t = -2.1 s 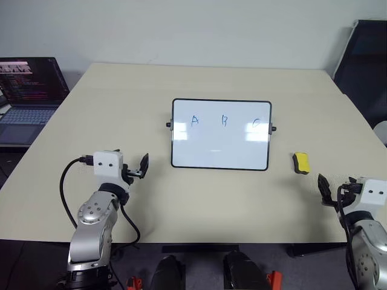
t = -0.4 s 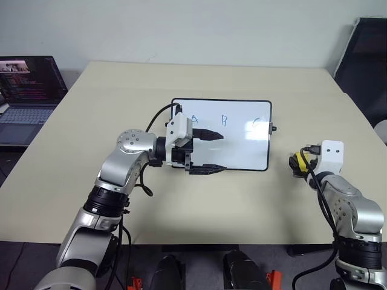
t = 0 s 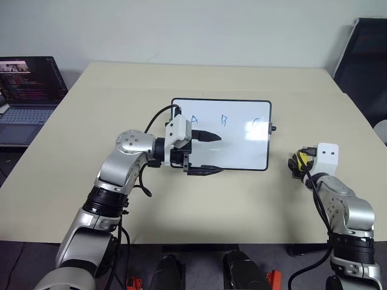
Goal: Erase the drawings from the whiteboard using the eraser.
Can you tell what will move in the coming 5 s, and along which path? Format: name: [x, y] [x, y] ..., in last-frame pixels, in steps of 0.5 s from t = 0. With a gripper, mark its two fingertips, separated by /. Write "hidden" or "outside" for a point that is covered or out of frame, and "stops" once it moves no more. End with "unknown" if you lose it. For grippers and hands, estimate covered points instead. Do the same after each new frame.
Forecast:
yellow and black eraser: [301, 163] [302, 161] [270, 140] [264, 120] [261, 125] [257, 130] [253, 134] [253, 141] [252, 149] [243, 147] [235, 137]
left gripper: [221, 139]/[224, 169] [211, 135]/[218, 162] [205, 129]/[216, 153] [205, 135]/[214, 161] [209, 134]/[218, 160] [210, 134]/[219, 160] [210, 133]/[220, 159] [183, 135]/[197, 156] [155, 136]/[175, 152] [149, 133]/[171, 148] [157, 129]/[178, 146]
right gripper: [288, 159]/[314, 159] [292, 155]/[308, 155] [257, 135]/[274, 134] [253, 118]/[269, 116] [251, 124]/[266, 121] [246, 128]/[261, 125] [243, 132]/[258, 129] [241, 139]/[256, 136] [238, 145]/[255, 143] [230, 143]/[247, 141] [225, 136]/[239, 132]

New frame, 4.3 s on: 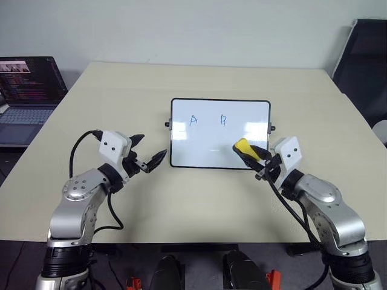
yellow and black eraser: [247, 150] [239, 141] [231, 131] [228, 120] [230, 120] [231, 126] [233, 142] [235, 150] [218, 134] [201, 114] [200, 112]
left gripper: [145, 135]/[167, 149] [154, 131]/[175, 147] [162, 127]/[183, 145] [168, 125]/[187, 144] [169, 125]/[187, 145] [168, 128]/[187, 147] [147, 134]/[168, 148] [135, 131]/[159, 144] [140, 127]/[164, 141] [149, 126]/[171, 141] [151, 128]/[173, 143]
right gripper: [233, 146]/[250, 144] [227, 139]/[242, 135] [221, 132]/[234, 126] [220, 122]/[232, 115] [222, 122]/[234, 115] [222, 129]/[234, 121] [219, 141]/[234, 137] [221, 147]/[238, 144] [204, 134]/[220, 128] [193, 117]/[205, 109] [193, 116]/[204, 107]

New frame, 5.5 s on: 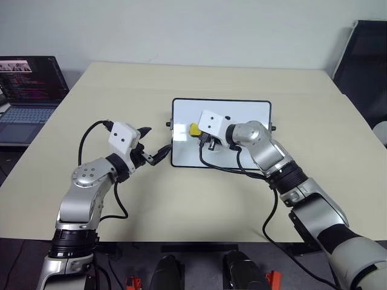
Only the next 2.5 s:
yellow and black eraser: [200, 131] [197, 135] [200, 125] [248, 124] [296, 158] [305, 163]
left gripper: [152, 128]/[172, 144] [152, 129]/[173, 144] [153, 129]/[174, 145] [185, 123]/[201, 144] [238, 138]/[244, 165] [251, 146]/[254, 175]
right gripper: [193, 135]/[203, 126] [191, 139]/[200, 129] [194, 129]/[203, 119] [237, 123]/[252, 120] [285, 154]/[302, 153] [295, 158]/[312, 157]

